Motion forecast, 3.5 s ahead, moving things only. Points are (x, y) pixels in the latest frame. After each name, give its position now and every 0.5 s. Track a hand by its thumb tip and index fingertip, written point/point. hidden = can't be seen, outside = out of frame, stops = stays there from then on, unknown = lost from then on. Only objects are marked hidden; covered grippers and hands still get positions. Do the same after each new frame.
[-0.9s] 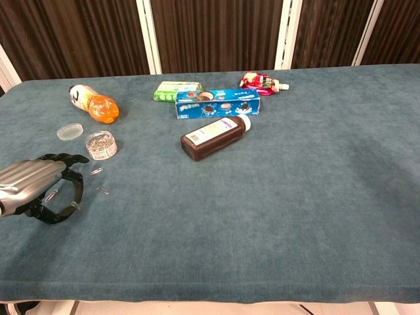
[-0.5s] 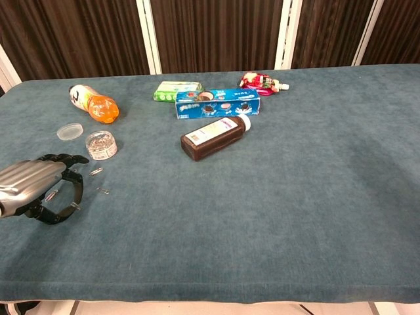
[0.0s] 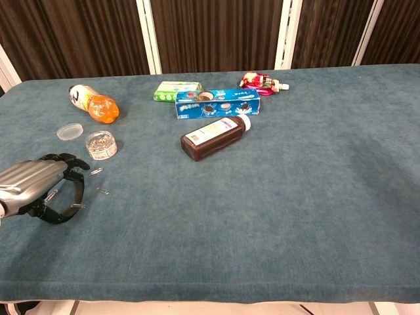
silver paper clip: (78, 206) (72, 193) (67, 148) (84, 138) (94, 134) (97, 138) (99, 142) (99, 142)
left robot hand: (76, 209)/(78, 203) (73, 196)/(68, 193) (68, 150)/(65, 148) (86, 140)/(82, 138) (96, 136)/(93, 133) (97, 139)/(97, 132) (97, 140)/(103, 121) (75, 123)/(86, 75)

